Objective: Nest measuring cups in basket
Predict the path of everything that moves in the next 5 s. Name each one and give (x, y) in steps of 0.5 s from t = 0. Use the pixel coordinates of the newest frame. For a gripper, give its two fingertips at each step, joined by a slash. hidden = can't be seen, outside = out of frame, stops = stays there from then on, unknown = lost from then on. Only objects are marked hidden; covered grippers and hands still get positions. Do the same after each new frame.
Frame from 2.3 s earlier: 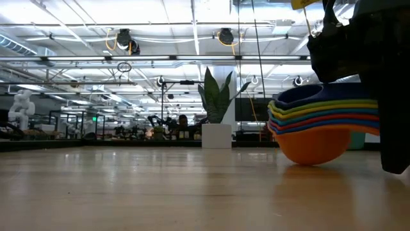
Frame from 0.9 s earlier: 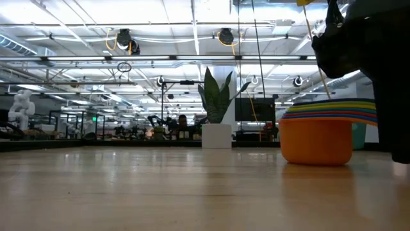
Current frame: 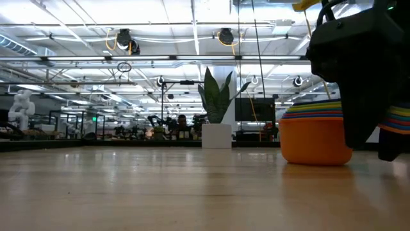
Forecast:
stack of colorful measuring cups: (329, 130) (326, 130) (325, 130) (325, 130) (325, 130) (325, 130) (328, 126) (330, 122) (333, 118) (325, 119) (326, 123)
robot's right gripper: (348, 142)/(377, 152) (366, 149)/(381, 153) (380, 147)/(397, 149) (372, 142)/(380, 143) (382, 143)/(386, 144) (380, 143)/(386, 144) (375, 143)/(381, 144) (374, 140)/(380, 141) (362, 109)/(369, 111) (353, 109)/(359, 111) (355, 117)/(363, 118)

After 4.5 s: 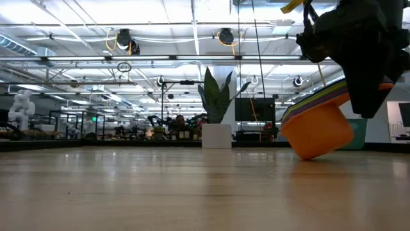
stack of colorful measuring cups: (325, 119) (326, 123) (326, 126) (327, 130) (325, 130) (324, 130) (321, 128) (311, 114) (298, 94) (306, 83) (313, 90)
robot's right gripper: (353, 109)/(359, 111) (355, 117)/(363, 118) (358, 123)/(366, 125) (359, 123)/(370, 125) (355, 127)/(364, 128) (357, 138)/(364, 139) (355, 136)/(362, 138) (339, 115)/(347, 117) (317, 87)/(325, 89) (321, 69)/(329, 70) (319, 73)/(327, 73)

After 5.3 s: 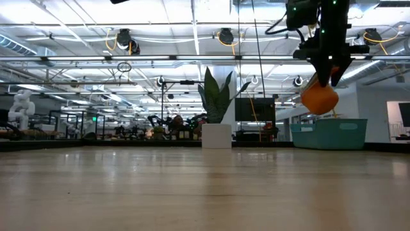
stack of colorful measuring cups: (320, 95) (321, 104) (316, 121) (318, 125) (321, 129) (324, 132) stops
robot's left gripper: outside outside outside outside outside outside outside outside (150, 1)/outside (159, 13)/(158, 9) (164, 21)/(164, 20)
robot's right gripper: (322, 76)/(330, 75) (318, 85)/(326, 84) (312, 104)/(319, 103) (313, 112)/(320, 111) (317, 116)/(325, 116) (322, 119)/(331, 118) (320, 116)/(338, 115) (312, 96)/(330, 98) (301, 63)/(313, 74) (286, 30)/(287, 35) (283, 19)/(283, 19)

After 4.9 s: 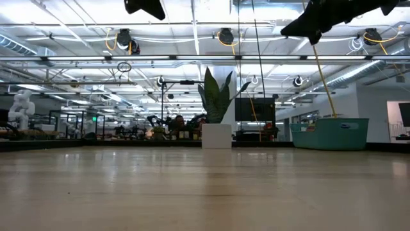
robot's left gripper: (163, 19)/(163, 19) (169, 31)/(169, 31) (151, 44)/(151, 44) (150, 55)/(150, 55) (152, 66)/(152, 66) (155, 67)/(155, 67) stops
robot's right gripper: (283, 21)/(283, 21) (284, 17)/(284, 17) (291, 31)/(291, 31) (308, 38)/(308, 38) (314, 40)/(314, 40) (318, 46)/(318, 46) (325, 43)/(325, 43) (336, 30)/(336, 30) (341, 39)/(341, 39) (342, 46)/(342, 46) (342, 49)/(342, 49)

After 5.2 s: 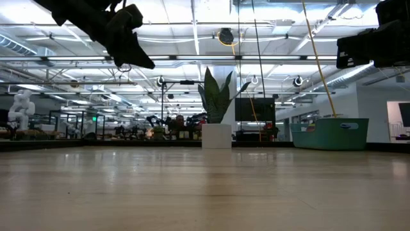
robot's left gripper: (154, 67)/(154, 67) (133, 56)/(133, 56) (109, 36)/(109, 36) (89, 18)/(89, 18) (100, 38)/(100, 38) (97, 59)/(97, 59) (93, 53)/(93, 53) (94, 56)/(94, 56) stops

